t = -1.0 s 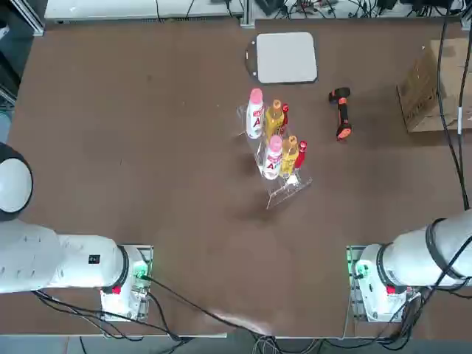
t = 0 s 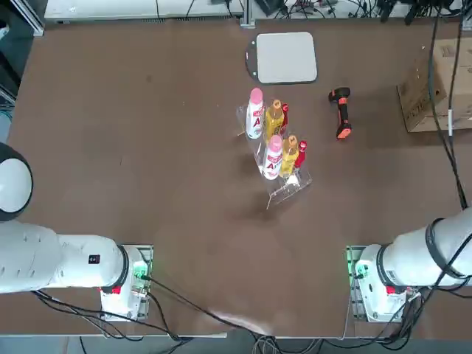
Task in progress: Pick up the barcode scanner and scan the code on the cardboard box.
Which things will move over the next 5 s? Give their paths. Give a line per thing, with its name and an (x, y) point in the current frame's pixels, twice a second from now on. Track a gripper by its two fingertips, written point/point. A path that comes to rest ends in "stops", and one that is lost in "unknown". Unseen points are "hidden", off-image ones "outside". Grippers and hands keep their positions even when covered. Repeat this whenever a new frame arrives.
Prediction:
black and orange barcode scanner: (342, 112) (342, 112) (342, 112) (342, 112) (342, 112) (342, 112) (343, 112) (348, 101) (375, 72) (423, 53) (454, 57)
right gripper: (383, 21)/(408, 24) (365, 50)/(388, 53) (346, 80)/(368, 83) (332, 104)/(352, 107) (332, 110)/(350, 112) (333, 112)/(349, 113) (336, 112)/(348, 112) (341, 101)/(353, 100) (366, 73)/(381, 72) (413, 55)/(429, 54) (446, 65)/(457, 63)

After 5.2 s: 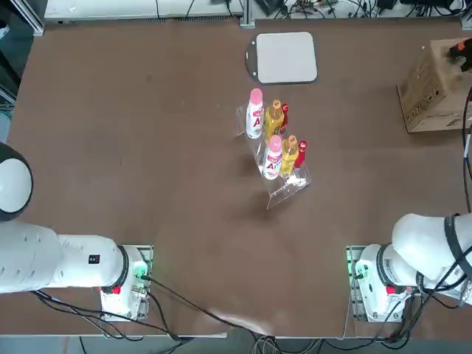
black and orange barcode scanner: (469, 59) (468, 57) (468, 54) (458, 53) (417, 58) (374, 76) (351, 104) (345, 113) stops
right gripper: (462, 69)/(471, 67) (462, 66)/(471, 64) (461, 63)/(471, 61) (448, 59)/(463, 56) (406, 60)/(423, 58) (365, 77)/(380, 76) (343, 104)/(356, 103) (337, 113)/(350, 112) (334, 110)/(352, 111) (347, 80)/(368, 80) (361, 50)/(383, 51)

